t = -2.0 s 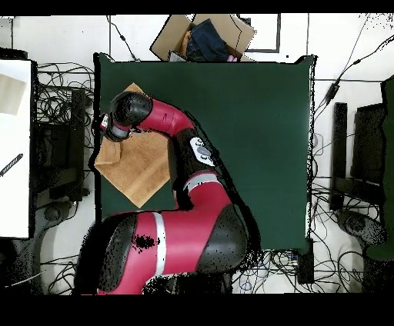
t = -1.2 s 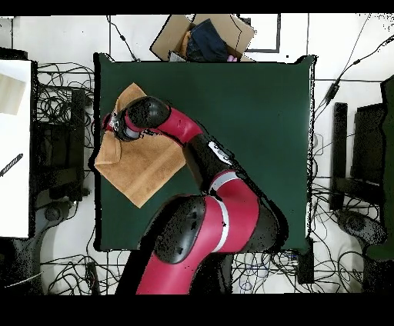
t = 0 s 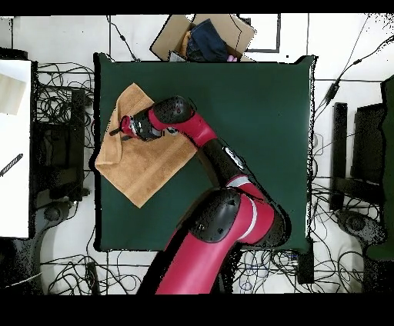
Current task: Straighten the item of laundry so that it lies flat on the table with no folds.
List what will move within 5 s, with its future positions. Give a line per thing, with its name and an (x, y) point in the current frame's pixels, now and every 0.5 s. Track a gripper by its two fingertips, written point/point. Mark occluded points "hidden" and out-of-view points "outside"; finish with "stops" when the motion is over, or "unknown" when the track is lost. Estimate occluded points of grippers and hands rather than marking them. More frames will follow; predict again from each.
gripper: (113, 134)/(122, 137) (113, 134)/(122, 137) (111, 135)/(120, 137) (108, 135)/(118, 137) (99, 136)/(109, 137) (84, 140)/(95, 140) (71, 145)/(82, 144) (69, 145)/(80, 144) (80, 143)/(92, 142) (89, 138)/(101, 138) (98, 138)/(110, 137)

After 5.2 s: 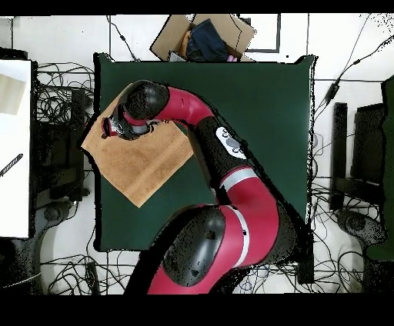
gripper: (107, 136)/(119, 135) (123, 128)/(135, 126) (133, 126)/(144, 125) (143, 129)/(154, 128) (151, 130)/(161, 129) (157, 125)/(167, 125) (161, 124)/(171, 124) (162, 127)/(172, 126) (165, 129)/(175, 128) (169, 127)/(179, 127) (173, 125)/(183, 125)

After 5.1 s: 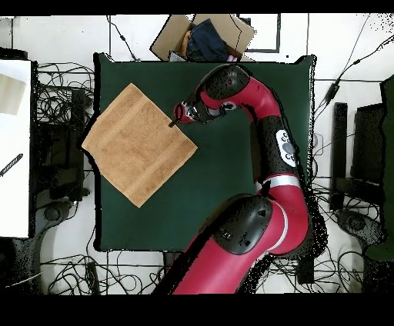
gripper: (173, 125)/(183, 125) (178, 123)/(187, 123) (183, 122)/(193, 122) (190, 123)/(199, 123) (198, 124)/(207, 124) (196, 127)/(204, 126) (187, 132)/(196, 132) (181, 137)/(190, 137) (183, 137)/(191, 137) (188, 135)/(196, 135) (191, 134)/(200, 133)

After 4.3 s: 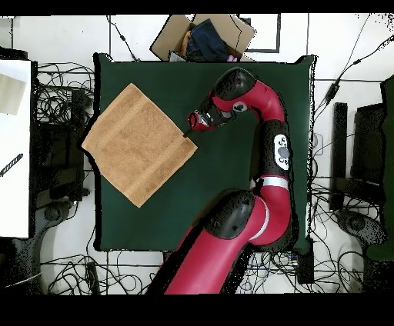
gripper: (187, 136)/(195, 135) (191, 135)/(199, 133) (192, 134)/(201, 132) (193, 130)/(202, 128) (192, 135)/(200, 132) (196, 143)/(205, 140) (201, 144)/(210, 141) (201, 145)/(209, 141) (200, 142)/(209, 138) stops

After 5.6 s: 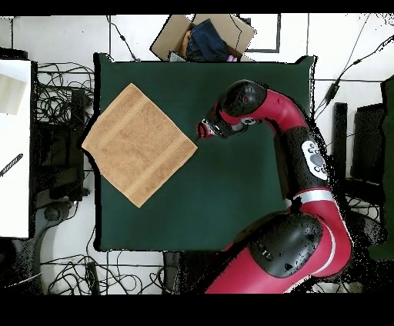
gripper: (198, 140)/(207, 136) (194, 143)/(202, 139) (191, 147)/(199, 143) (189, 149)/(198, 145) (188, 150)/(197, 146) (188, 151)/(196, 147) (188, 151)/(196, 147) (188, 150)/(196, 147) (189, 150)/(197, 146) (192, 144)/(201, 141) (194, 142)/(203, 138)

